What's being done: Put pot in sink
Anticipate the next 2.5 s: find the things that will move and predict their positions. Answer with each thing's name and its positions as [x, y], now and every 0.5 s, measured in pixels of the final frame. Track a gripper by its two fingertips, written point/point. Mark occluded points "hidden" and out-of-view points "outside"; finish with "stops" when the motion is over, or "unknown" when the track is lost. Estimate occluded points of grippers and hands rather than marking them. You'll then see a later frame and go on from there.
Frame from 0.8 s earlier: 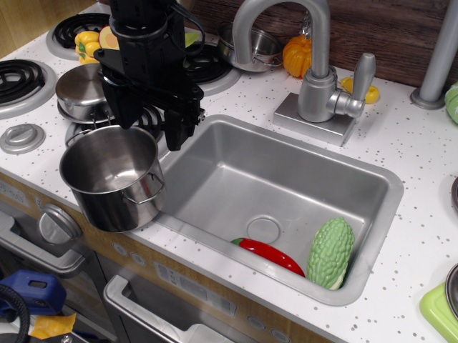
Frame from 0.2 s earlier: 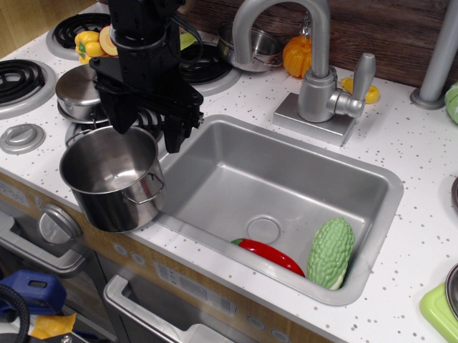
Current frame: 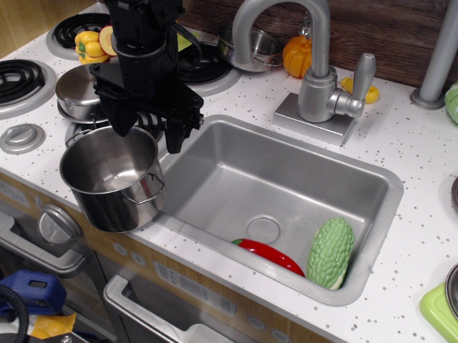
large steel pot: [114, 179] [114, 179] [103, 181] [113, 168] [147, 141] [194, 167]
black robot gripper: [122, 136]/[174, 153] [119, 149]/[170, 161] [127, 168]/[158, 176] [146, 168]/[164, 178] [188, 149]/[201, 158] [228, 171]/[243, 179]

